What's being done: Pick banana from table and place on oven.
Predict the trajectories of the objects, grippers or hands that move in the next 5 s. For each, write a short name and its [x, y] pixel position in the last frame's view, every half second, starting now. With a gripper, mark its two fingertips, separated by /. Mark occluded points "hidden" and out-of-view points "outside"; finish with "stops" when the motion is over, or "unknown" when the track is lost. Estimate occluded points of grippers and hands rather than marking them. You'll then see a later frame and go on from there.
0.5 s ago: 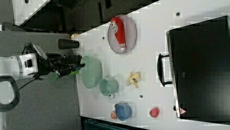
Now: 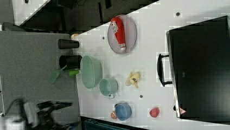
peeled plush banana: [133, 79] [133, 79] [133, 79] [133, 79] [133, 79] [133, 77] [132, 75] [119, 75] [99, 74] [97, 73] [127, 69]
black robot gripper: [81, 122]/[73, 104] [98, 108]/[89, 93] [114, 94]/[105, 81] [126, 85]/[117, 74] [133, 83]/[125, 73] [133, 81]/[127, 74] [132, 80]/[128, 75] [120, 80]/[117, 75] [99, 81]/[96, 75] [97, 80]/[94, 73] [128, 77]/[124, 70]

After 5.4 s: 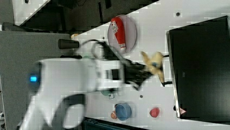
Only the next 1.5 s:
peeled plush banana: [153, 66] [185, 76] [196, 77] [198, 75]
black robot gripper: [155, 74]/[150, 67] [187, 86]/[182, 79] [180, 85]/[170, 76] [157, 79]/[140, 67]

